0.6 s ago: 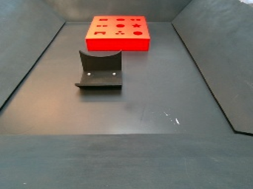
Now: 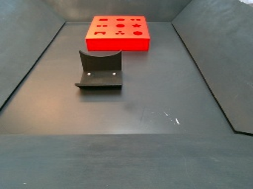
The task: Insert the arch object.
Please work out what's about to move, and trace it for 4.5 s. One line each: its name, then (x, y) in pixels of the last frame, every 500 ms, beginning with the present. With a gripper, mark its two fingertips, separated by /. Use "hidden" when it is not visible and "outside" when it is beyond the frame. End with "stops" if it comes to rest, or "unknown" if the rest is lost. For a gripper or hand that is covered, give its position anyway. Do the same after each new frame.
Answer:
blue arch peg: hidden hidden (113, 5) (106, 8) (102, 10) (101, 13) (100, 16) (99, 18) (100, 21) (105, 26)
red block with shaped holes: (118, 34) (118, 34) (118, 34) (118, 34) (118, 34) (118, 34) (118, 34) (117, 34) (119, 34) (124, 34)
robot gripper: outside outside outside (98, 2)/(113, 3) (95, 5)/(109, 6) (93, 8)/(108, 9) (93, 11)/(107, 12) (91, 13)/(105, 14) (92, 16)/(106, 17) (97, 22)/(111, 22)

